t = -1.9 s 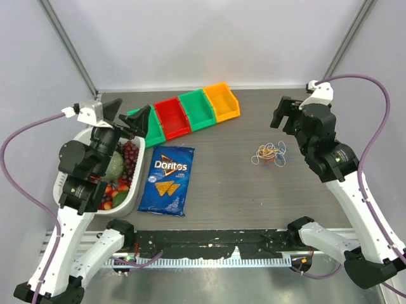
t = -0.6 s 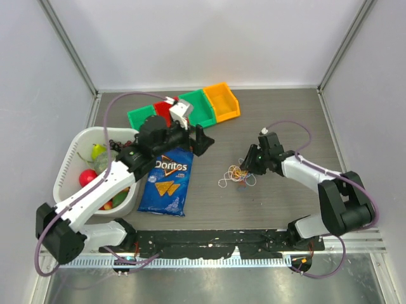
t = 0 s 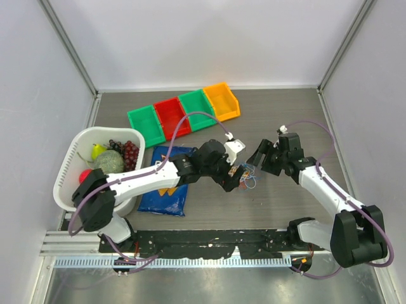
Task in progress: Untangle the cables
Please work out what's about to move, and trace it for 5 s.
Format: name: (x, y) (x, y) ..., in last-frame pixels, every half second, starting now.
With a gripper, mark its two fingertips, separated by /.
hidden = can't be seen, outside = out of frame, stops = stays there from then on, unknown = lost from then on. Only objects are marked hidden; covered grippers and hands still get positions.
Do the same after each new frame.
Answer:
short white cable: (233, 175) (233, 176) (232, 177) (232, 169) (243, 148) (232, 140) (220, 133) (215, 133) (219, 135) (214, 142) (215, 143)
robot's left gripper: (224, 168)/(239, 183) (219, 175)/(229, 183) (226, 180)/(228, 182) (228, 171)/(228, 171) (238, 150)/(238, 150) (210, 120)/(210, 120) (205, 125)/(205, 125) (207, 130)/(207, 130) (213, 136)/(213, 136) (213, 145)/(213, 145) (218, 149)/(218, 149)
robot's right gripper: (248, 162)/(261, 168) (243, 166)/(255, 172) (241, 170)/(252, 176) (238, 168)/(250, 173) (239, 172)/(248, 176) (251, 161)/(266, 166) (231, 138)/(241, 142) (228, 132)/(233, 139) (227, 133)/(227, 133) (217, 137)/(217, 137) (213, 144)/(213, 144)

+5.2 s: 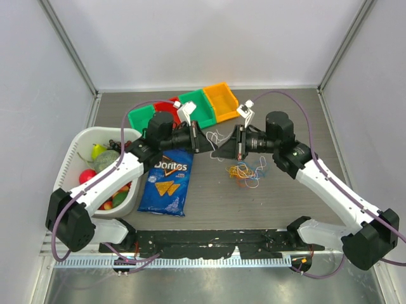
short white cable: (215, 143) (215, 143) (214, 147) (213, 152) (213, 156) (213, 141) (220, 111) (220, 100) stops
robot's left gripper: (217, 146)/(217, 146) (212, 143)/(212, 143) (213, 149)/(213, 149) (214, 156)/(214, 156) (214, 158)/(214, 158) (190, 143)/(204, 150) (175, 121)/(196, 122) (176, 122)/(197, 126) (176, 122)/(197, 127) (188, 131)/(207, 135) (229, 171)/(238, 174)
robot's right gripper: (213, 154)/(213, 154) (220, 157)/(226, 155) (221, 142)/(232, 135) (212, 149)/(217, 143) (213, 151)/(213, 151) (216, 138)/(216, 138) (227, 103)/(227, 103) (223, 92)/(223, 92) (216, 95)/(224, 97) (242, 126)/(252, 128) (251, 165)/(259, 167)

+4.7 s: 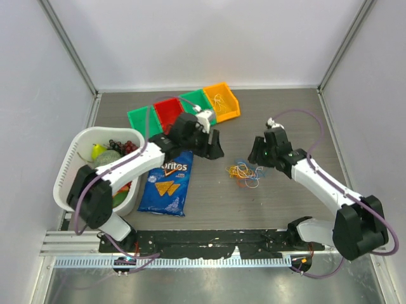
long white cable: (251, 174) (250, 175) (250, 175) (250, 175) (242, 175) (239, 167) (231, 161) (209, 151) (182, 150) (195, 153) (212, 155)
blue cable: (251, 171) (251, 172) (251, 172) (250, 173) (248, 177) (247, 178) (246, 178) (246, 177) (247, 176) (249, 176) (251, 177)
orange cable: (242, 178) (242, 178) (242, 178) (241, 178) (234, 177) (234, 179) (235, 181) (237, 181) stops
robot's left gripper: (212, 150)/(224, 154) (235, 167)/(241, 168) (237, 168)/(242, 169) (240, 168)/(240, 168) (248, 162)/(248, 162) (247, 155)/(247, 155) (214, 128)/(214, 129) (196, 110)/(196, 110) (159, 95)/(159, 95) (197, 108)/(197, 108) (206, 114)/(206, 114)
robot's right gripper: (250, 159)/(259, 161) (248, 169)/(255, 171) (247, 171)/(253, 173) (245, 170)/(252, 172) (236, 170)/(244, 173) (237, 176)/(244, 178) (239, 175)/(245, 178) (241, 172)/(249, 175) (242, 171)/(251, 175) (245, 145)/(260, 148) (229, 146)/(239, 139)

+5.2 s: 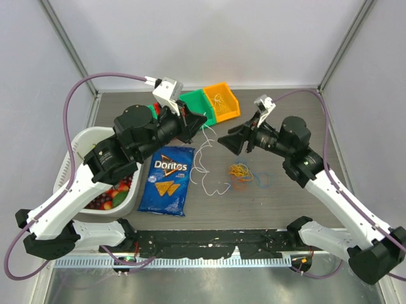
long white cable: (206, 161) (209, 161) (211, 158) (209, 154) (207, 149) (207, 136) (227, 132) (221, 122) (216, 133) (209, 145) (205, 145)
robot's left gripper: (207, 117)/(207, 117) (205, 118)/(205, 118) (205, 119)/(205, 119) (205, 117)/(206, 117) (196, 130)/(196, 130) (206, 137)/(209, 137) (192, 136)/(211, 146) (213, 129)/(232, 141) (221, 125)/(228, 130) (223, 130)/(223, 130) (213, 128)/(213, 128)
robot's right gripper: (219, 140)/(228, 131) (203, 148)/(209, 137) (207, 145)/(214, 134) (207, 141)/(207, 140) (218, 122)/(218, 122) (221, 111)/(221, 111) (230, 108)/(230, 108) (223, 110)/(223, 110) (218, 111)/(218, 111) (216, 117)/(226, 117) (214, 146)/(223, 140)

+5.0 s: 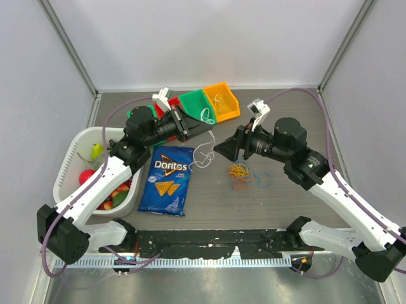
long white cable: (204, 144) (209, 155) (206, 152) (215, 122) (217, 91) (216, 77) (217, 73) (219, 57) (219, 72) (220, 90) (219, 105)
robot's left gripper: (211, 126)/(211, 126) (215, 132)/(215, 132) (210, 131)/(212, 128) (166, 116)/(184, 116) (155, 127)/(177, 132) (154, 131)/(177, 137) stops
robot's right gripper: (215, 147)/(226, 140) (212, 145)/(214, 143) (212, 142)/(212, 142) (228, 86)/(228, 86) (226, 69)/(226, 69) (219, 61)/(219, 61) (223, 58)/(223, 58) (227, 39)/(227, 39) (224, 55)/(224, 55) (229, 75)/(229, 75) (227, 92)/(227, 92)

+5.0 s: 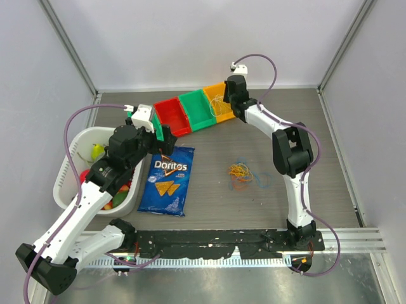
short white cable: (219, 102) hidden (219, 102) (217, 102) (208, 105) (204, 106) (204, 106) (213, 102) (223, 98) stops
long white cable: (219, 105) (214, 106) (219, 102) (222, 101) (212, 104) (205, 106) (205, 109) (215, 104) (225, 99) stops
row of joined colored bins: (185, 114) (185, 114) (185, 114) (183, 114) (171, 114) (167, 115) (167, 115) (178, 112) (188, 110) stops
robot's right gripper: (228, 93)/(228, 93) (211, 95)/(211, 95) (221, 91)/(221, 91) (233, 97)/(233, 97) (219, 97)/(219, 97) (213, 92)/(213, 92) (209, 107)/(209, 107) (224, 109)/(224, 109) (235, 100)/(235, 100) (227, 103)/(234, 102) (241, 123)/(255, 123)

